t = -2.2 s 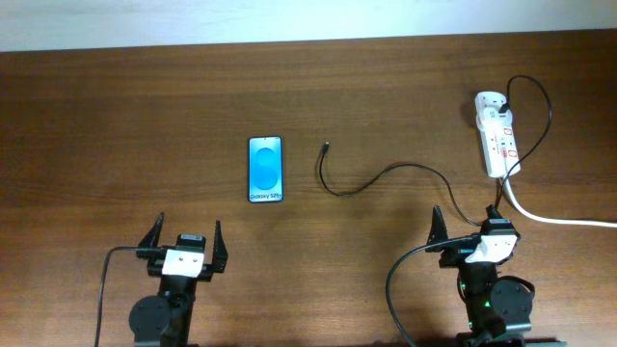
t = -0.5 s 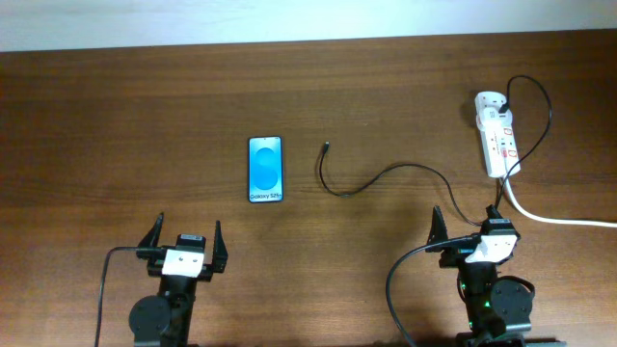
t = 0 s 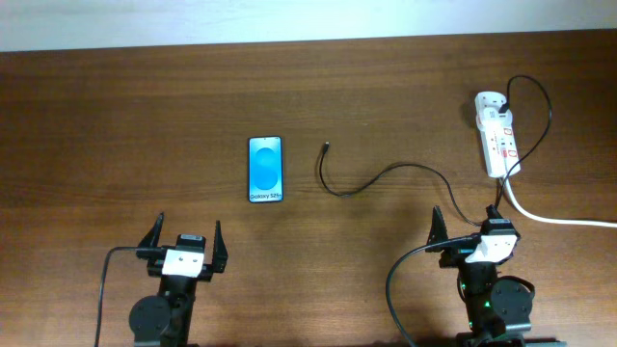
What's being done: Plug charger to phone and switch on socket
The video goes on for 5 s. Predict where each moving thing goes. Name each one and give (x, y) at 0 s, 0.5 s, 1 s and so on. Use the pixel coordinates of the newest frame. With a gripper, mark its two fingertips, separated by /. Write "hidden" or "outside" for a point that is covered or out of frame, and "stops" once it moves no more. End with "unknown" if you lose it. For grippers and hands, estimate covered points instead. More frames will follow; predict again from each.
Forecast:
robot's left gripper: (163, 216)/(216, 223) (163, 216)/(216, 223) (161, 210)/(216, 217) (177, 192)/(230, 206) (202, 125)/(246, 142) (217, 124)/(257, 137) (235, 124)/(280, 128) (242, 159)/(283, 159) (247, 173)/(287, 170) (247, 173)/(283, 169) (248, 165)/(282, 162)
robot's right gripper: (438, 206)/(489, 205) (438, 206)/(489, 205) (438, 206)/(489, 205) (437, 206)/(488, 203) (444, 197)/(501, 190) (415, 155)/(464, 148) (410, 157)/(457, 150) (410, 159)/(457, 153) (410, 163)/(457, 157) (404, 164)/(448, 160) (404, 164)/(448, 160)

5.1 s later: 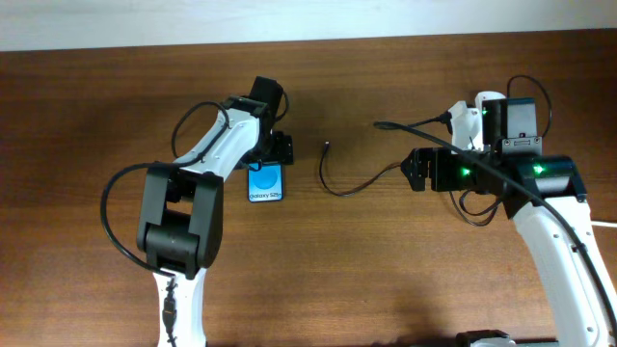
blue-screen smartphone: (265, 169) (267, 163) (269, 155) (275, 147) (281, 138) (289, 125) (292, 120) (296, 138) (299, 151) (299, 155) (299, 159)
robot's left gripper: (247, 167)/(283, 164) (248, 171)/(280, 168) (254, 153)/(285, 150) (266, 135)/(299, 129) (283, 149)/(312, 131) (284, 134)/(296, 99) (290, 131)/(298, 93) (282, 157)/(297, 125) (292, 163)/(308, 132) (293, 163)/(309, 133) (298, 149)/(303, 139)
robot's right gripper: (403, 164)/(448, 160) (403, 164)/(448, 160) (403, 164)/(448, 160) (403, 164)/(447, 160) (403, 164)/(447, 160) (399, 161)/(442, 158) (393, 155)/(433, 165) (376, 135)/(408, 148) (299, 151)/(317, 158) (305, 148)/(314, 152) (306, 155)/(307, 156)

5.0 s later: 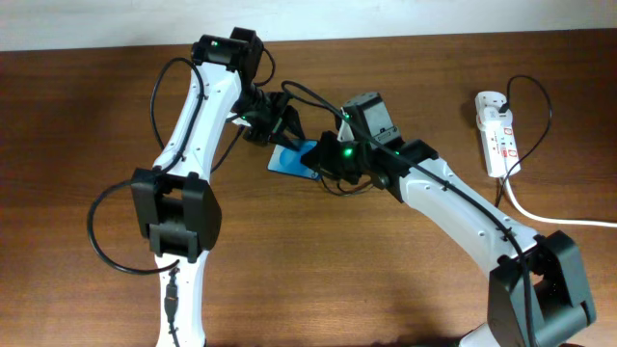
blue-screen smartphone: (299, 159) (355, 127) (408, 92) (400, 87) (368, 89) (351, 87) (344, 86) (338, 87) (312, 96) (263, 106) (246, 106)
robot's left gripper: (298, 149)/(303, 139) (294, 150)/(326, 118) (321, 106)/(334, 75) (314, 108)/(332, 79) (322, 84)/(334, 60) (330, 82)/(338, 68) (333, 74)/(339, 65) (338, 71)/(339, 69) (311, 71)/(312, 69) (250, 89)/(250, 88) (244, 87)/(244, 86)
robot's right gripper: (306, 155)/(307, 156) (351, 137)/(352, 137) (436, 70)/(436, 70) (393, 104)/(393, 104) (366, 101)/(365, 101) (343, 94)/(343, 95) (339, 96)/(339, 96) (339, 93)/(338, 97) (350, 86)/(352, 119) (340, 147)/(372, 161) (318, 135)/(356, 143)

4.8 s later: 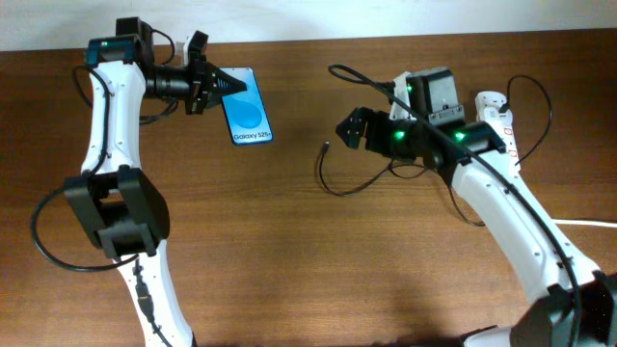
blue-screen smartphone: (246, 106) (245, 107) (245, 108) (246, 108) (260, 106) (276, 99) (262, 91) (254, 87) (251, 86) stops
black charging cable: (441, 174) (441, 174) (441, 174) (440, 173) (441, 174) (437, 180) (413, 171) (402, 168) stops
robot's left gripper: (244, 88)/(244, 87) (244, 88)/(244, 87) (243, 90)/(243, 89) (243, 90)/(243, 89) (260, 92)/(260, 92) (284, 75)/(284, 75) (259, 67)/(259, 67) (252, 65)/(252, 64) stops
robot's right gripper: (339, 127)/(377, 136) (320, 143)/(343, 148) (322, 149)/(329, 150) (320, 149)/(320, 149) (349, 124)/(349, 124) (319, 159)/(320, 159) (282, 149)/(282, 149) (261, 162)/(261, 162) (263, 151)/(264, 151) (265, 146)/(265, 146) (262, 146)/(262, 146)

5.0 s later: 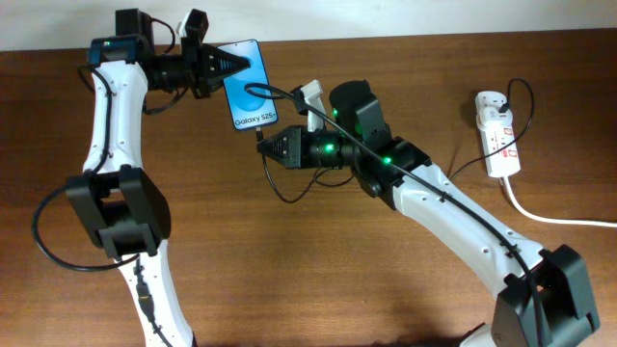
blue-screen smartphone: (248, 85) (249, 85) (253, 86) (257, 86) (262, 93) (262, 120) (272, 150) (266, 160) (270, 165) (273, 171) (272, 172)
black charging cable: (400, 166) (400, 166) (401, 166) (403, 166) (403, 170) (396, 186) (391, 195) stops
robot's left gripper: (248, 64)/(248, 64) (249, 64)/(249, 63) (256, 65)/(256, 64) (258, 65)/(258, 65) (264, 68)/(264, 67) (260, 101)/(260, 101) (275, 136)/(276, 136) (269, 146)/(269, 145) (278, 152)/(279, 152) (273, 160)/(284, 156) (250, 161)/(266, 158)
robot's right gripper: (262, 146)/(262, 146) (263, 145)/(263, 145) (266, 145)/(266, 145) (268, 144)/(269, 144) (268, 138)/(281, 138) (307, 133)/(330, 139) (319, 147)/(345, 153) (320, 147)/(347, 153) stops

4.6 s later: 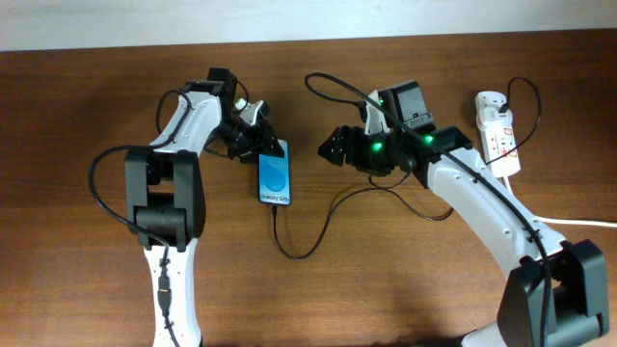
robot's left gripper: (272, 160)/(284, 155) (246, 161)/(262, 158) (228, 124)/(244, 122) (226, 69)/(247, 68) (214, 69)/(260, 68) stops
robot's right gripper: (322, 148)/(348, 154) (321, 150)/(350, 157) (327, 163)/(357, 165) (417, 146)/(456, 152) (567, 133)/(600, 160) outside (596, 107)/outside (541, 114)/(570, 146) (523, 118)/(552, 148) (517, 121)/(546, 149) (511, 123)/(541, 151)

